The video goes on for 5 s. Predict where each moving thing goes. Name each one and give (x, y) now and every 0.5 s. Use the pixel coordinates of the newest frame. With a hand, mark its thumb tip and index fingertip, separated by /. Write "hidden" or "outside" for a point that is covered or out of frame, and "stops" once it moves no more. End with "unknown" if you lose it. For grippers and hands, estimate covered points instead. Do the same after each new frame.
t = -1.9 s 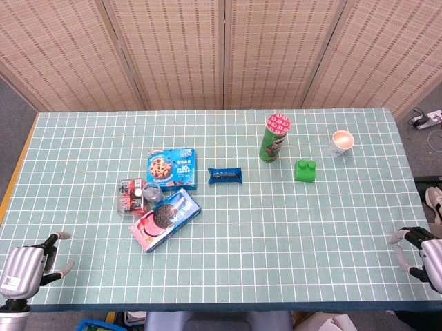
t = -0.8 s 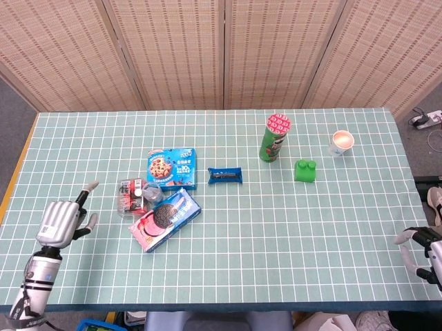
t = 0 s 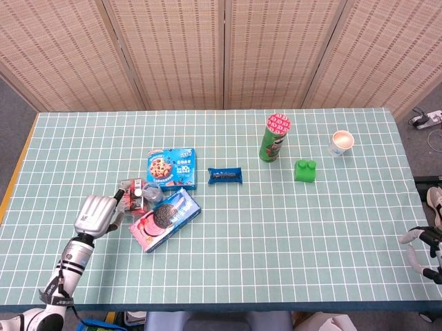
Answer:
left robot hand: (122, 212)/(130, 182) (131, 215)/(141, 182) (139, 213)/(149, 182) (147, 217)/(153, 179) (160, 209)/(160, 181) (160, 204)/(158, 183) (158, 198)/(156, 184) (158, 193)/(155, 185) (158, 192)/(155, 186) (159, 192)/(156, 186) (156, 190)/(153, 183)

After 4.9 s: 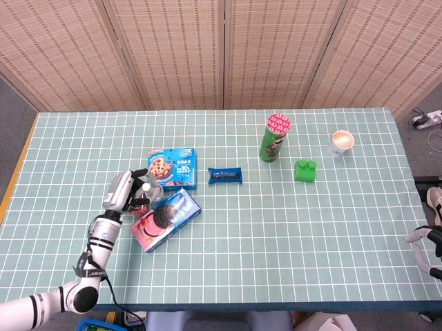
clear test tube with white cap: (152, 192) (144, 190) (130, 189) (114, 191) (114, 190) (106, 189) (113, 190) (113, 190) (114, 189) (127, 181) (133, 183)
left robot hand: (157, 191)/(155, 184) (148, 185)/(146, 180) (131, 185)/(129, 180) (116, 185)/(113, 181) (110, 183)/(107, 180) (106, 185)/(102, 181) (108, 182)/(104, 179) (107, 182)/(104, 179) (109, 181)/(106, 179) (124, 175)/(121, 172) (131, 177)/(129, 173)

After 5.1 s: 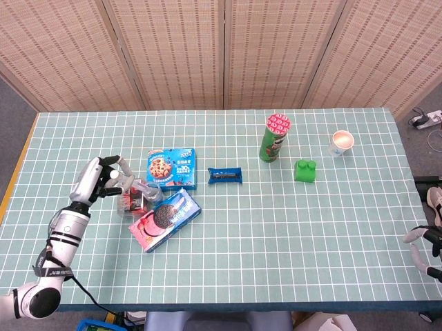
clear test tube with white cap: (134, 183) (138, 184) (139, 186) (142, 189) (147, 191) (149, 195) stops
left robot hand: (133, 177)/(130, 174) (136, 179)/(133, 176) (140, 181)/(138, 178) (145, 184)/(143, 180) (149, 187)/(147, 183) (153, 192)/(150, 179) (151, 198)/(149, 175) (137, 205)/(136, 178) (106, 220)/(102, 191) (79, 246)/(75, 216) (79, 256)/(75, 227)

